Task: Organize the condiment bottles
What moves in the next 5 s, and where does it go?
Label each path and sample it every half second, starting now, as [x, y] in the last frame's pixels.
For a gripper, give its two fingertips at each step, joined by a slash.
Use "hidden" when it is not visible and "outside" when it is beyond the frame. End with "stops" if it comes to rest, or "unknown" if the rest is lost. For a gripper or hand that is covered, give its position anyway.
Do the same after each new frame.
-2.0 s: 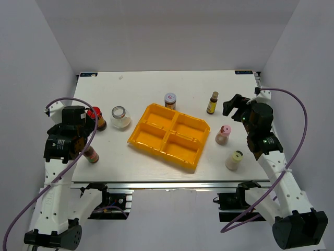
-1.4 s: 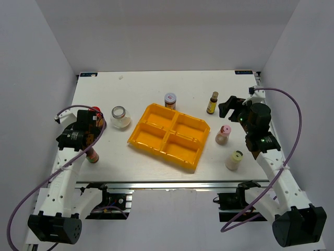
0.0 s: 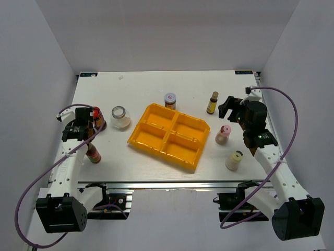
red sauce bottle with yellow cap: [91, 152] [97, 142] [115, 120] [143, 107] [158, 109] [164, 114] stops
robot's left gripper: [79, 144]/[85, 138] [84, 133]/[90, 129] [103, 110]/[111, 106] [140, 91]/[148, 89] [151, 95]/[158, 95] [161, 102]/[168, 103] [158, 101]/[172, 103] [143, 94]/[161, 93] [102, 110]/[118, 101] stops
robot's right gripper: [220, 106]/[236, 108] [220, 106]/[237, 108] [222, 105]/[238, 107] [222, 106]/[239, 108] [222, 108]/[239, 110] [222, 108]/[239, 110] [222, 109]/[238, 111] [220, 108]/[237, 109] [213, 104]/[229, 103] [208, 92]/[222, 91] [211, 93]/[221, 92]

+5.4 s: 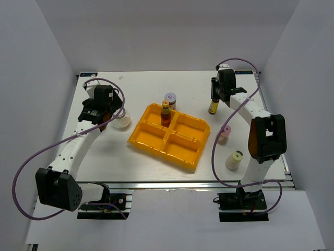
small dark bottle with yellow label: [214, 104] [204, 88] [164, 84] [151, 98] [152, 107] [154, 112] stops
robot's left gripper: [101, 111]/[116, 102] [102, 112]/[117, 103] [102, 111]/[118, 102] [102, 112]/[117, 102] [102, 113]/[118, 103] [102, 113]/[118, 103] [102, 113]/[118, 103] [102, 114]/[117, 104] [89, 120]/[102, 108] [86, 118]/[99, 106] [89, 119]/[99, 110]
robot's right gripper: [214, 94]/[219, 93] [206, 83]/[211, 82] [160, 68]/[166, 64] [143, 94]/[147, 90] [145, 102]/[149, 99] [146, 105]/[150, 101] [144, 107]/[151, 100] [141, 104]/[151, 94] [155, 95]/[169, 84] [184, 102]/[202, 96] [187, 105]/[204, 100]

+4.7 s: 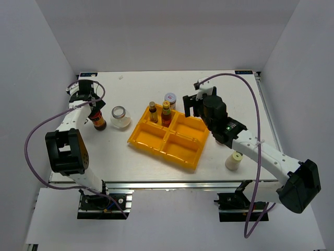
red-lidded sauce jar: [97, 119] [97, 119] [113, 116] [141, 106] [180, 108] [186, 117] [183, 121] [182, 124] stops
robot's left gripper: [87, 119]/[99, 108] [89, 119]/[99, 110] [89, 115]/[100, 106] [125, 99]/[139, 95] [173, 95]/[187, 99] [184, 103]/[197, 107] [180, 109]/[193, 113] [178, 113]/[191, 117] [177, 109]/[193, 113] [174, 90]/[192, 93] [108, 102]/[125, 94]
robot's right gripper: [185, 102]/[203, 96] [188, 105]/[206, 100] [197, 110]/[215, 107] [207, 107]/[226, 107] [217, 109]/[236, 111] [222, 110]/[241, 113] [222, 111]/[242, 114] [219, 112]/[238, 114] [213, 112]/[232, 113] [209, 101]/[228, 101] [182, 84]/[199, 83]

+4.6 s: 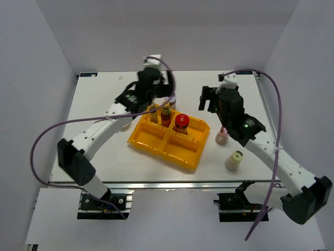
small white-lidded jar: [170, 102] [170, 102] [170, 102] [171, 102] [176, 99] [188, 98] [205, 113] [200, 122] [197, 128] [196, 130] [196, 130]
robot's left gripper: [154, 86]/[172, 86] [101, 105]/[117, 95] [104, 106]/[120, 98] [103, 105]/[119, 97] [103, 105]/[119, 97] [102, 107]/[118, 98] [105, 111]/[120, 102] [106, 114]/[121, 106] [106, 114]/[121, 106] [107, 116]/[122, 108] [108, 118]/[123, 110]
robot's right gripper: [201, 96]/[220, 96] [172, 83]/[188, 82] [164, 92]/[179, 91] [164, 97]/[178, 95] [167, 96]/[177, 95] [183, 85]/[195, 83] [201, 107]/[214, 106] [194, 115]/[206, 114] [193, 121]/[204, 120] [191, 124]/[202, 123] [191, 120]/[205, 119]

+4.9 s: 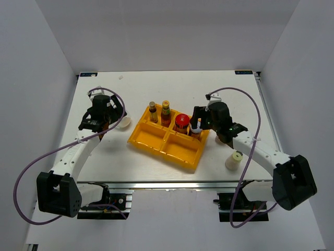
pink-capped spice shaker: [223, 135] [223, 135] [223, 135] [223, 134] [208, 123] [187, 128] [174, 142] [174, 145] stops
robot's right gripper: [191, 120]/[205, 119] [211, 118]/[229, 120] [218, 125]/[235, 128] [221, 127]/[230, 129] [220, 114]/[230, 116] [176, 127]/[184, 121] [169, 137]/[176, 131] [168, 143]/[175, 137] [166, 143]/[179, 134] [201, 133]/[219, 132] [228, 144]/[245, 150]

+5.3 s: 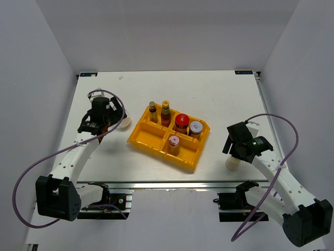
white shaker with pale yellow cap: [234, 161] [233, 159] [208, 144] [190, 150] [186, 151] stops
round glass jar with metal lid: [120, 118] [120, 118] [120, 118] [120, 118] [120, 118] [120, 118] [120, 118] [120, 118] [121, 117] [123, 116] [137, 118]
robot's left gripper: [108, 120]/[123, 112] [108, 121]/[123, 113] [108, 121]/[123, 114] [107, 122]/[122, 114] [107, 121]/[122, 113] [110, 117]/[125, 109] [111, 113]/[126, 106] [111, 115]/[125, 108] [112, 114]/[124, 108] [111, 111]/[124, 105] [124, 110]/[138, 107]
robot's right gripper: [229, 151]/[245, 157] [230, 153]/[240, 156] [207, 140]/[217, 139] [187, 148]/[195, 144] [181, 149]/[189, 144] [177, 151]/[191, 143] [184, 144]/[199, 136] [195, 139]/[212, 134] stops

